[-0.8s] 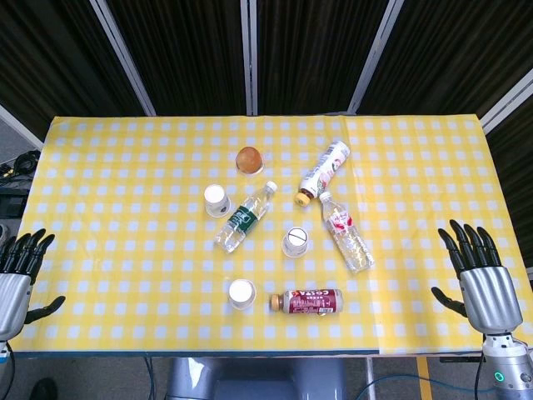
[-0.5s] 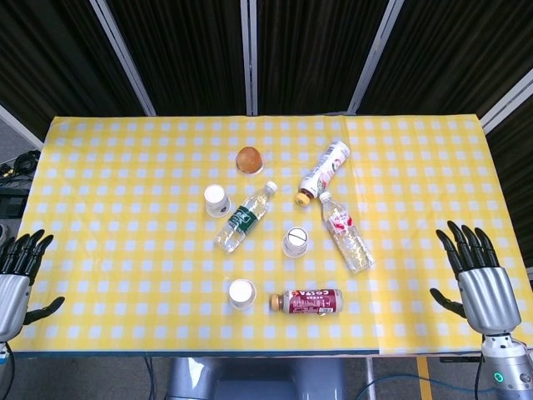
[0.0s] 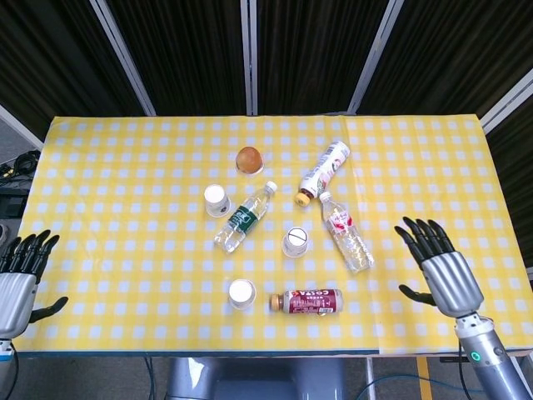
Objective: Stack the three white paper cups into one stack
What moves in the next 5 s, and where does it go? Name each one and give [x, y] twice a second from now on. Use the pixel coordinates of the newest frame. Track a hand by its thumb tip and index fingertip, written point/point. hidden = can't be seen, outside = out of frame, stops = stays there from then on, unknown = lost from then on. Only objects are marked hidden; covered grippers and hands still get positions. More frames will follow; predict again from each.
white paper cup with black line: [296, 242] [296, 242] [296, 242] [296, 242] [295, 243] [270, 271] [251, 289] [244, 291] stops
left robot hand: [67, 298]/[58, 237] [67, 296]/[60, 234] [67, 294]/[60, 233] [66, 293]/[57, 232] [66, 293]/[57, 232] [66, 294]/[57, 232] [65, 294]/[57, 232] [65, 294]/[55, 232] [64, 293]/[54, 231] [72, 283]/[65, 221] [111, 251]/[116, 191]
right robot hand: [400, 287]/[396, 227] [331, 261]/[311, 220] [310, 256]/[288, 219] [301, 255]/[281, 222] [299, 253]/[286, 227] [278, 280]/[259, 256] [262, 297]/[238, 274] [257, 302]/[225, 272] [274, 298]/[231, 255] [332, 281]/[305, 233] [394, 283]/[385, 228]

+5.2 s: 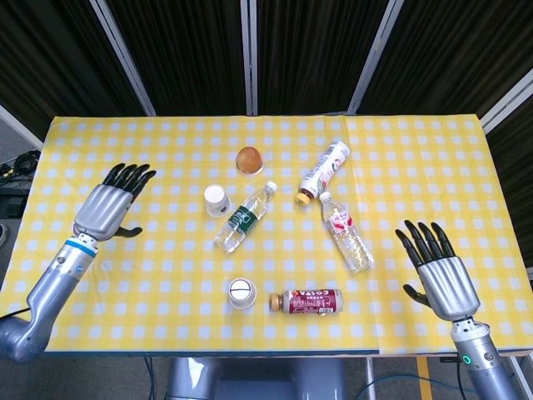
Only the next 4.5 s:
white paper cup: [217, 201] [217, 201] [217, 201] [215, 200] [210, 214] [217, 261] [234, 286] [239, 292] stops
left robot hand: [142, 230]/[155, 172] [188, 209]/[204, 169] [207, 207]/[219, 177] [207, 206]/[215, 183] [199, 220]/[210, 196] [203, 268]/[219, 245] [218, 291]/[238, 269] [218, 296]/[245, 268] [191, 283]/[221, 236] [129, 260]/[129, 202]
right robot hand: [405, 287]/[396, 231] [417, 280]/[414, 221] [421, 276]/[419, 218] [420, 276]/[418, 219] [416, 279]/[413, 221] [412, 281]/[408, 224] [413, 281]/[410, 224] [413, 281]/[409, 224] [415, 280]/[411, 224] [416, 279]/[414, 223]

